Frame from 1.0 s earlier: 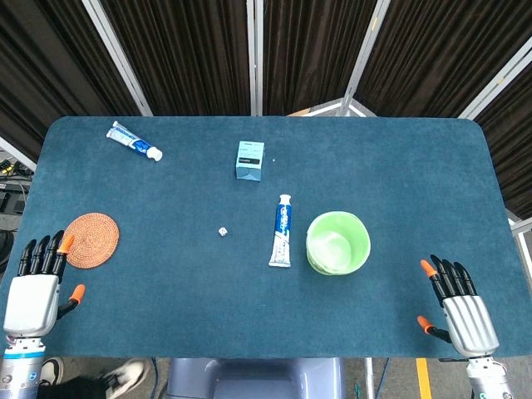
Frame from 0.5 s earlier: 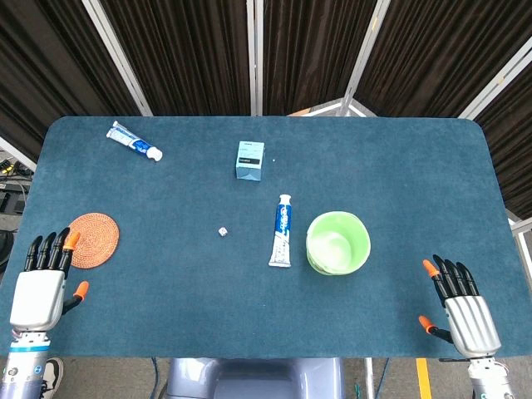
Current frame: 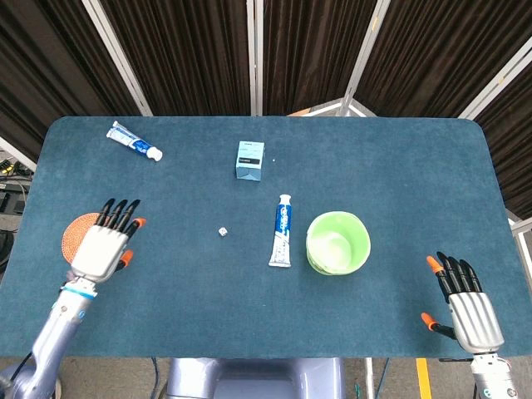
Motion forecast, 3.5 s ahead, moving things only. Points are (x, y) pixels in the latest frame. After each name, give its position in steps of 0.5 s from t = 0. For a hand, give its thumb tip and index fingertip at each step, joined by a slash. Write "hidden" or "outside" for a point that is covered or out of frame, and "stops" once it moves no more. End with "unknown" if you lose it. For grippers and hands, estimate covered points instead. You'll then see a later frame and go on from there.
small white die: (223, 232) (223, 232) (223, 232) (223, 232) hidden hidden (223, 216) (229, 213)
left robot hand: (130, 252)/(144, 220) (186, 238)/(201, 213) (215, 233)/(230, 217) (220, 234)/(233, 220) (220, 232)/(233, 220) (218, 227)/(231, 213) (211, 223)/(229, 198) (204, 224)/(226, 189)
right robot hand: (423, 315)/(429, 258) (433, 306)/(445, 248) (440, 302)/(454, 244) (440, 302)/(454, 244) (439, 302)/(454, 245) (438, 304)/(452, 246) stops

